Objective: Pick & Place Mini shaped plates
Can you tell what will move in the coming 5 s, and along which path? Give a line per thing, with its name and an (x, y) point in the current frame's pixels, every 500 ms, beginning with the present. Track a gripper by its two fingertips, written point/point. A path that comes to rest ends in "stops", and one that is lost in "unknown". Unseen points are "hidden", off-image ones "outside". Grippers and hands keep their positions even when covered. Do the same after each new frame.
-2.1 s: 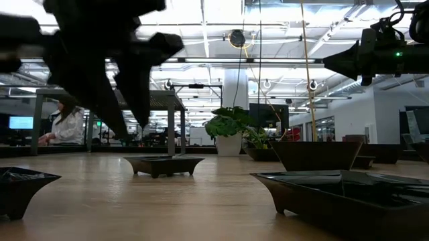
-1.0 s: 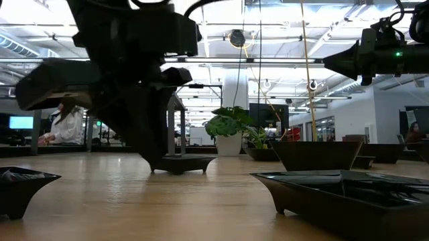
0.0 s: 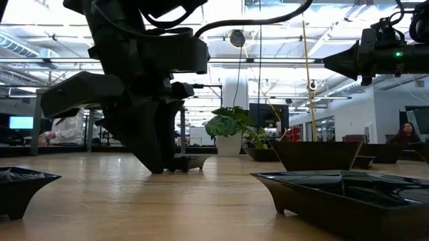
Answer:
small black square footed plate: (177, 163) (190, 156) (184, 51) (173, 54) (168, 77) (165, 85) (166, 89) (166, 89) hidden hidden hidden
robot's left gripper: (175, 171)/(165, 178) (183, 152)/(182, 152) (194, 32)/(194, 32) (177, 62)/(177, 62) (171, 78)/(171, 78) (167, 84)/(168, 84) (168, 90)/(168, 91) (167, 89)/(169, 91) (173, 64)/(178, 62) (133, 61)/(130, 45) (49, 89)/(59, 65)

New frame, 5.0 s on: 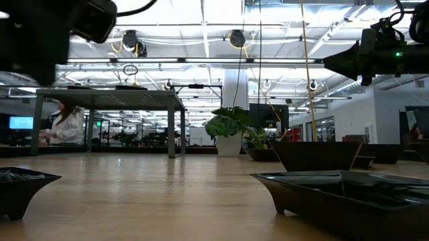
small black square footed plate: (8, 191) (8, 191) (8, 191) (47, 163) (144, 92) (192, 58) (175, 70) (150, 110) (124, 150) (118, 158) (118, 158)
robot's left gripper: (49, 89)/(59, 65) outside outside outside (126, 92)/(127, 91) (190, 54)/(191, 53) (164, 79)/(164, 79) (115, 156)/(115, 156) (123, 144)/(128, 143) (117, 129)/(109, 127) (108, 139)/(96, 141)

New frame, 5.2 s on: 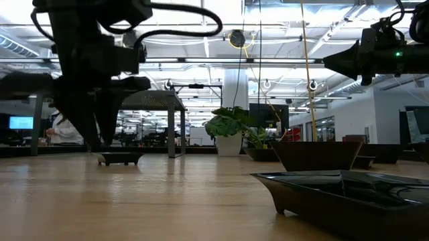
small black square footed plate: (118, 158) (117, 158) (115, 158) (131, 152) (173, 111) (197, 51) (176, 68) (163, 82) (162, 83) stops
robot's left gripper: (111, 148)/(100, 151) (109, 166)/(97, 170) (118, 162)/(108, 167) (132, 159)/(131, 159) (193, 97)/(193, 97) (206, 43)/(206, 43) (180, 70)/(180, 70) (173, 78)/(173, 78) (172, 81)/(172, 81) (173, 81)/(173, 81) (171, 84)/(171, 85)

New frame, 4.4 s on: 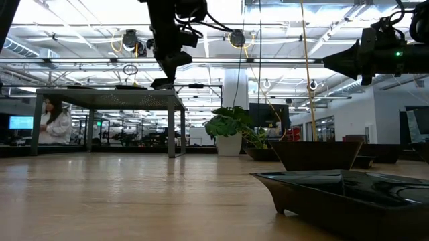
robot's left gripper: (172, 81)/(173, 81) (172, 83)/(172, 83) (173, 85)/(173, 86) (173, 85)/(173, 85) (166, 85)/(167, 86) (166, 81)/(168, 84) (176, 66)/(181, 68) (173, 56)/(174, 54) (151, 19)/(153, 15) (106, 4)/outside (122, 9)/(123, 6)
robot's right gripper: (325, 63)/(327, 67) (325, 63)/(327, 67) (325, 63)/(327, 67) (325, 63)/(327, 67) (325, 63)/(327, 67) (325, 63)/(327, 67) (325, 63)/(327, 67) (325, 63)/(327, 67) (324, 63)/(326, 67) (325, 60)/(327, 64) (328, 44)/(329, 51)

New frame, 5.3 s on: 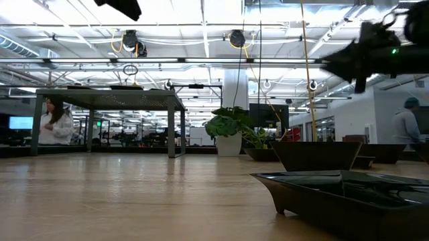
black rounded shallow dish: (267, 155) (267, 155) (267, 155) (267, 155) (267, 155) (267, 155) (265, 153) (244, 148) (180, 145) (130, 152) (131, 155)
robot's left gripper: (141, 20)/(142, 16) (154, 18)/(156, 14) (159, 32)/(160, 30) (206, 71)/(205, 71) (206, 64)/(208, 62) outside outside outside outside outside outside
robot's right gripper: (323, 47)/(324, 54) (302, 57)/(302, 64) (289, 63)/(288, 69) (290, 69)/(289, 71) (286, 109)/(285, 109) (265, 134)/(263, 131) (262, 148)/(261, 144) (243, 126)/(243, 126) (160, 103)/(160, 103) (140, 116)/(141, 115) (170, 91)/(169, 92)

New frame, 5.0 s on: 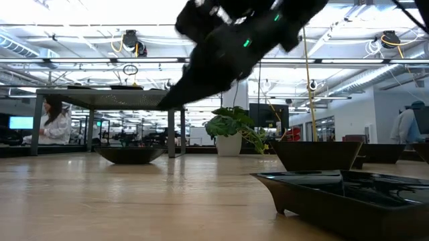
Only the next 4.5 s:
black deep angular dish: (316, 157) (316, 157) (316, 157) (316, 157) (316, 157) (326, 157) (313, 147) (261, 148) (201, 152) (141, 156)
robot's right gripper: (165, 93)/(165, 94) (263, 77)/(254, 83) (295, 128)/(292, 131) (287, 116)/(284, 122) (297, 124)/(293, 132) (298, 141)/(294, 146) (285, 129)/(284, 130) (204, 122)/(204, 123) (150, 135)/(151, 135) (191, 107)/(191, 113)

